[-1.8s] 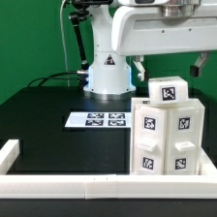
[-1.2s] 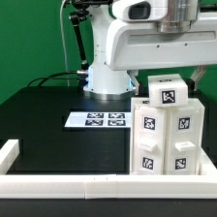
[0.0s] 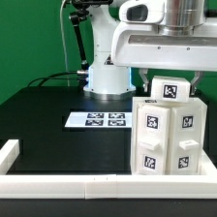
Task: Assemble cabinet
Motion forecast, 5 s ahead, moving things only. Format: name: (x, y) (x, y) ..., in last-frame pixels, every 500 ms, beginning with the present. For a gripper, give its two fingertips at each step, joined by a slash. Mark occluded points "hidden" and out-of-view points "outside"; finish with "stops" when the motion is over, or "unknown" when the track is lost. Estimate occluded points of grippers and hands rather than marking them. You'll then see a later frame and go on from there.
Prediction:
white cabinet top block: (171, 89) (171, 89) (171, 88) (173, 88) (174, 88) (164, 91) stops
white cabinet body: (168, 137) (168, 136) (169, 136) (169, 136) (170, 136) (164, 138) stops
white cabinet door with handle: (153, 141) (153, 141) (153, 141) (153, 140) (154, 140) (148, 142) stops
white cabinet door with handle: (185, 141) (186, 141) (186, 141) (187, 141) (192, 142) (196, 143) stops
gripper: (153, 91)/(185, 93) (155, 89)/(185, 95) (158, 88)/(181, 96) (167, 88)/(183, 96) (173, 88)/(183, 96) (172, 84)/(186, 94) (172, 75)/(190, 82) (165, 75)/(198, 80) (157, 78)/(204, 77) (157, 82)/(204, 78) (165, 81)/(197, 76)

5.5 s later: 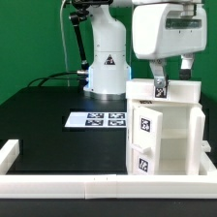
white cabinet top block: (164, 91) (167, 91) (169, 91) (171, 91) (171, 91) (170, 91) (168, 92) (169, 92) (170, 92) (169, 92) (167, 92)
white cabinet body: (164, 138) (165, 138) (167, 137) (168, 137) (168, 137) (168, 136) (168, 137) (168, 136) (168, 136) (167, 137) (166, 137)
white cabinet door with handle: (196, 143) (197, 143) (198, 143) (199, 142) (200, 142) (200, 142) (200, 142) (201, 142) (201, 142) (200, 142) (198, 142)
gripper: (163, 86)/(183, 79) (160, 95)/(175, 87) (161, 94)/(174, 88) (158, 93)/(184, 90) (155, 93)/(186, 91) (153, 92)/(185, 91) (155, 92)/(180, 93) (159, 91)/(174, 94) (164, 91)/(170, 95) (175, 91)/(169, 95) (181, 87)/(171, 93)

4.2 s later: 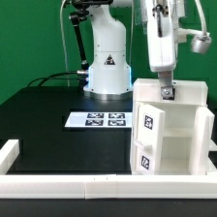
white cabinet top block: (170, 92) (168, 92) (167, 92) (165, 92) (165, 92) (165, 92) (164, 93) (164, 93) (165, 93) (164, 93) (162, 94)
white cabinet body: (168, 136) (167, 137) (166, 137) (164, 137) (164, 137) (164, 137) (164, 137) (164, 137) (164, 137) (163, 138) (161, 139)
white cabinet door with handle: (150, 141) (148, 141) (147, 141) (146, 141) (146, 141) (146, 141) (146, 141) (146, 141) (146, 141) (147, 144) (143, 144)
white cabinet door with handle: (201, 142) (199, 142) (198, 142) (196, 142) (196, 142) (197, 142) (197, 142) (197, 142) (197, 142) (197, 142) (195, 143)
gripper: (169, 91)/(168, 95) (179, 91)/(171, 96) (182, 81)/(173, 87) (182, 74)/(176, 77) (160, 78)/(192, 76) (152, 80)/(198, 72) (150, 79)/(193, 69) (153, 82)/(185, 72) (166, 92)/(176, 82) (162, 94)/(171, 86) (155, 93)/(167, 87)

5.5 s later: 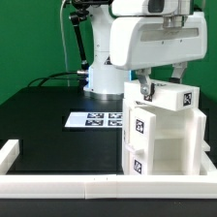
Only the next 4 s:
white cabinet top block: (161, 95) (167, 94) (169, 94) (168, 94) (168, 94) (168, 93) (168, 93) (167, 93) (165, 94)
white cabinet body: (160, 139) (165, 138) (167, 138) (168, 137) (168, 138) (167, 137) (167, 137) (166, 137) (165, 138)
white cabinet door with handle: (141, 144) (146, 144) (149, 144) (149, 144) (148, 144) (147, 143) (145, 142) stops
white cabinet door with handle: (195, 143) (198, 143) (201, 143) (201, 143) (201, 143) (200, 143) (199, 143) (198, 143) (196, 143)
gripper: (151, 93)/(172, 88) (153, 91)/(184, 89) (152, 90)/(185, 90) (152, 89)/(183, 91) (154, 89)/(179, 92) (163, 87)/(172, 92) (166, 86)/(167, 92) (170, 80)/(168, 86) (176, 66)/(178, 71)

